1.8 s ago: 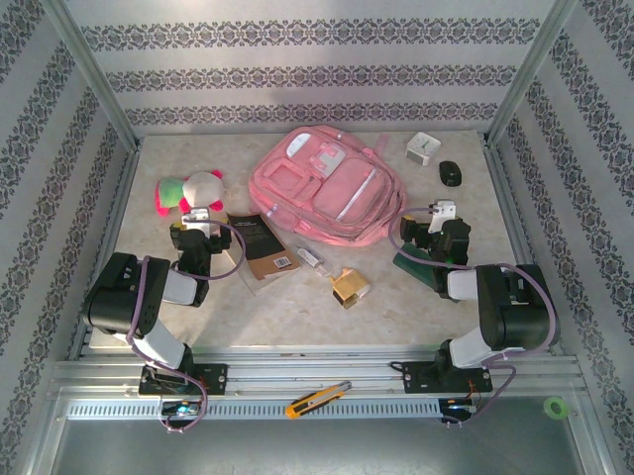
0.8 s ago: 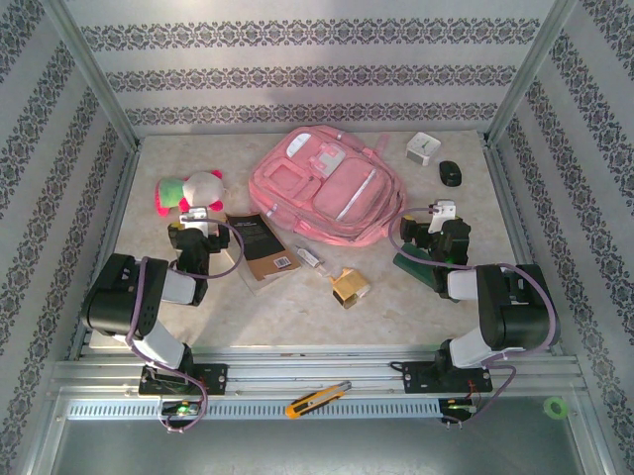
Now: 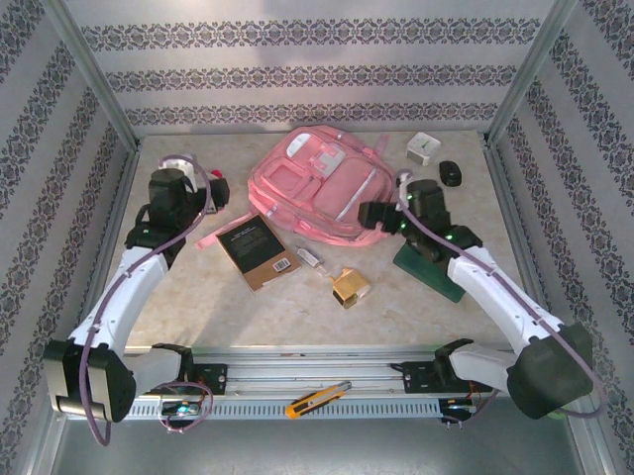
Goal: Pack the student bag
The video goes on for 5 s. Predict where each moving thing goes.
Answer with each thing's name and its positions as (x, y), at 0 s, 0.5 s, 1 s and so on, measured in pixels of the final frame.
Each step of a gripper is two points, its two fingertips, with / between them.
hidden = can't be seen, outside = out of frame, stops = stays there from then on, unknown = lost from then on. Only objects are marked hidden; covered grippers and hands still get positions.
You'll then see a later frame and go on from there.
pink backpack: (328, 186) (328, 186) (328, 186) (327, 186) (325, 196) (321, 202) (317, 205) (313, 208) stops
black and brown book: (259, 252) (259, 252) (259, 252) (259, 252) (252, 256) (245, 258) (239, 260) (233, 261) stops
small white rectangular box: (312, 261) (312, 261) (312, 261) (312, 261) (306, 264) (298, 271) (289, 281) (279, 290) stops
wooden pen holder: (350, 288) (350, 288) (350, 288) (350, 288) (350, 288) (349, 291) (347, 296) (345, 301) stops
robot's left gripper: (193, 186)/(221, 182) (225, 246)/(246, 239) (230, 244)/(249, 237) (233, 243)/(250, 236) (249, 230)/(263, 224) (268, 215)/(278, 211) (261, 195)/(274, 191) (249, 170)/(268, 176) (292, 208)/(299, 231) (312, 220)/(313, 249) (312, 226)/(312, 226)
robot's right gripper: (364, 208)/(397, 210) (368, 246)/(392, 255) (386, 210)/(400, 221) (388, 214)/(394, 218) (381, 234)/(381, 234) (346, 248)/(346, 248) (301, 256)/(301, 256) (308, 233)/(320, 236) (364, 223)/(376, 227) (373, 234)/(385, 237) (377, 234)/(391, 236)

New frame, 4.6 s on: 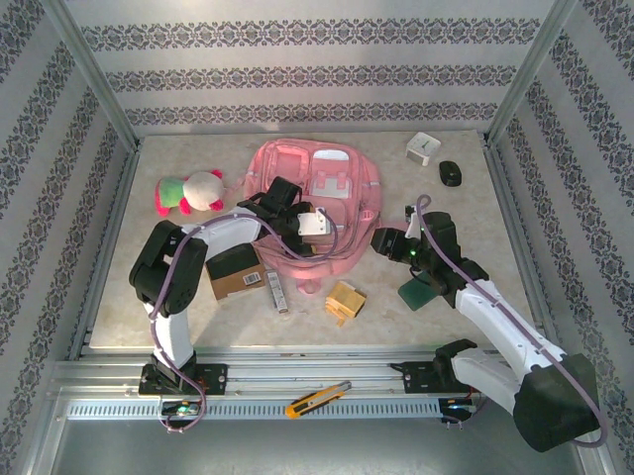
pink backpack: (312, 209) (310, 203) (298, 194) (297, 193) (297, 193) (297, 193) (299, 193) (304, 192) (302, 190) (295, 191) (295, 191)
robot's left gripper: (313, 220)/(314, 248) (305, 215)/(306, 215) (284, 184)/(284, 184) (282, 177)/(282, 178) (281, 175)/(281, 176) (282, 175)/(282, 175) (282, 170)/(282, 170) (290, 167)/(290, 168) (289, 166)/(289, 167) (270, 164)/(270, 164) (271, 163)/(271, 164)
robot's right gripper: (373, 235)/(385, 239) (378, 227)/(392, 228) (366, 211)/(374, 203) (360, 207)/(364, 199) (365, 200)/(367, 196) (362, 198)/(368, 189) (367, 195)/(367, 195) (368, 201)/(368, 201) (362, 208)/(365, 207) (363, 222)/(374, 223) (359, 207)/(367, 203)

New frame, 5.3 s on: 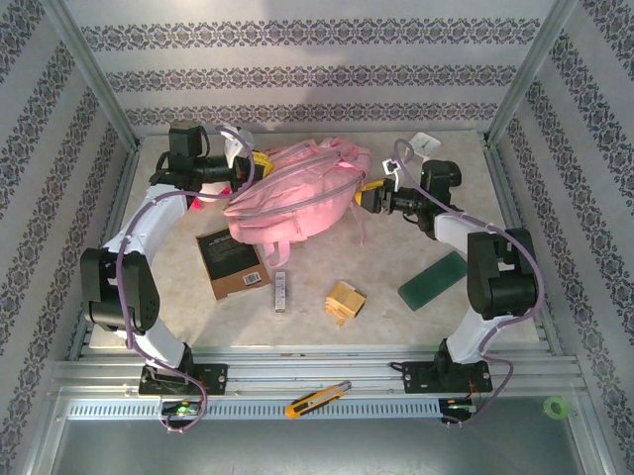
pink backpack: (296, 191) (297, 191) (298, 190) (298, 189) (298, 188) (298, 187) (299, 191) (301, 195) (302, 200) (308, 201) (314, 201)
robot's left gripper: (271, 163)/(271, 164) (271, 163)/(271, 163) (271, 163)/(271, 163) (271, 161)/(271, 162) (271, 161)/(271, 162) (270, 161)/(271, 162) (271, 162)/(272, 163) (287, 175)/(287, 176) (295, 182)/(295, 182) (318, 192)/(319, 192) (318, 189)/(336, 201)
robot's right gripper: (355, 194)/(362, 189) (358, 189)/(358, 189) (360, 188)/(361, 188) (358, 186)/(360, 184) (358, 180)/(359, 179) (359, 178)/(359, 177) (362, 176)/(362, 176) (364, 207)/(364, 207) (340, 233)/(340, 233) (329, 247)/(329, 247) (342, 252)/(342, 252)

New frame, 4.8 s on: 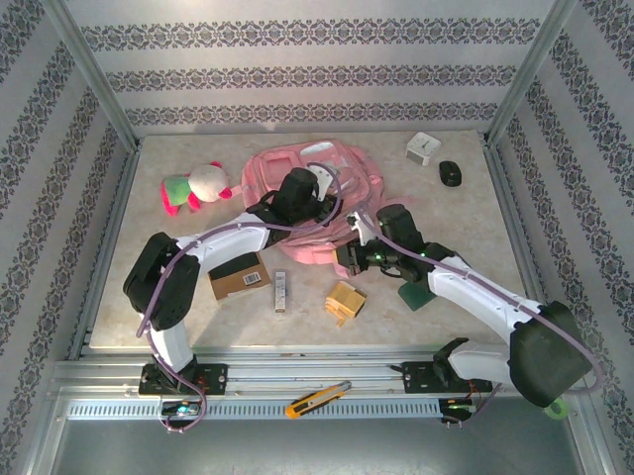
pink backpack: (312, 201) (316, 202) (318, 202) (326, 198) (333, 192) (338, 186) (342, 183) (341, 186) (340, 188) (342, 188) (329, 190)
robot's left gripper: (329, 196)/(338, 200) (300, 194)/(308, 219) (303, 209)/(301, 239) (312, 213)/(312, 213) (323, 182)/(324, 182) (334, 174)/(335, 174) (336, 173)/(336, 173) (341, 174)/(341, 174) (342, 174)/(342, 174) (344, 172)/(345, 172) (331, 190)/(331, 190)
robot's right gripper: (333, 253)/(333, 253) (346, 251)/(346, 251) (346, 253)/(346, 253) (350, 250)/(350, 250) (332, 242)/(332, 242) (336, 232)/(336, 232) (325, 234)/(325, 234) (304, 237)/(304, 237) (280, 225)/(280, 225) (272, 243)/(290, 235) (310, 225)/(332, 224)

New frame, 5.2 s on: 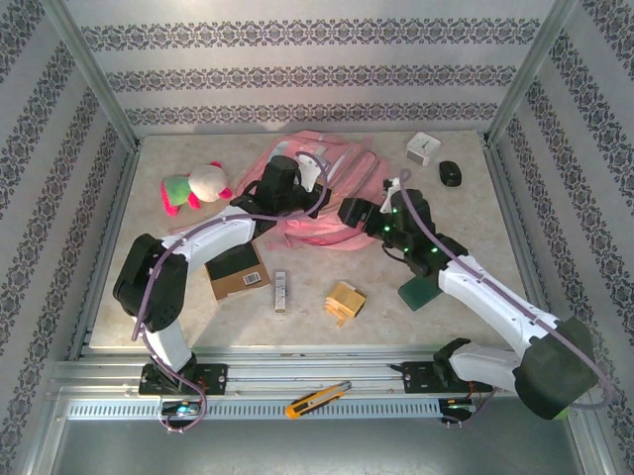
pink backpack: (320, 191) (326, 198) (335, 201) (360, 204) (355, 193) stops
black and brown book: (234, 262) (234, 262) (234, 262) (234, 262) (234, 262) (234, 262) (234, 262) (231, 261) (228, 260) (238, 244) (256, 199)
robot's left gripper: (330, 191)/(330, 191) (332, 204)/(332, 204) (327, 200)/(327, 200) (324, 194)/(327, 199) (264, 170)/(287, 178) (202, 268)/(222, 257) (209, 286)/(225, 273) (212, 288)/(220, 280) (213, 287)/(220, 280) (210, 284)/(222, 273) (220, 213)/(239, 203)
robot's right gripper: (341, 206)/(363, 215) (355, 193)/(370, 212) (356, 203)/(357, 203) (348, 211)/(352, 216) (334, 241)/(353, 252) (254, 257)/(274, 257) (246, 269)/(267, 267) (244, 261)/(261, 264) (235, 249)/(246, 256) (248, 265)/(252, 266) (278, 217)/(282, 215)

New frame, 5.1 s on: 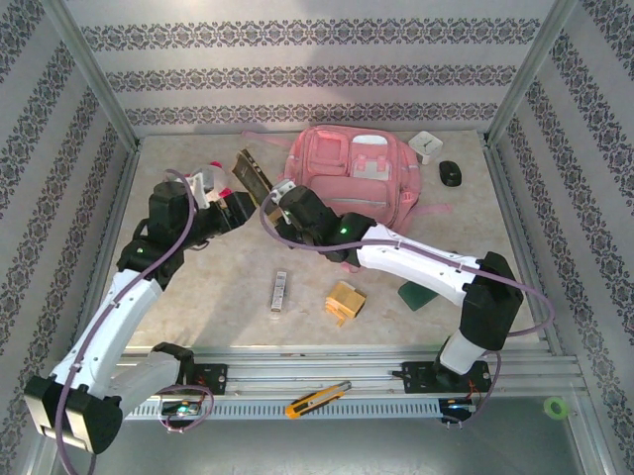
black and brown book: (260, 189) (257, 195) (264, 196) (272, 195) (291, 201) (310, 210) (312, 211) (329, 215) (328, 245) (332, 243) (338, 231)
robot's left gripper: (235, 209)/(253, 201) (240, 187)/(260, 177) (240, 179)/(257, 167) (255, 175)/(259, 174) (281, 186)/(284, 189) (299, 190)/(299, 195) (299, 184)/(300, 188) (290, 172)/(298, 193) (290, 215)/(290, 252) (302, 238)/(301, 253) (304, 227)/(304, 233)
robot's right gripper: (284, 218)/(288, 215) (286, 225)/(290, 221) (284, 225)/(288, 222) (277, 234)/(299, 214) (334, 208)/(361, 190) (318, 215)/(334, 193) (323, 235)/(326, 217) (340, 219)/(341, 218) (350, 253)/(351, 251) (339, 249)/(339, 247) (367, 238)/(383, 215)

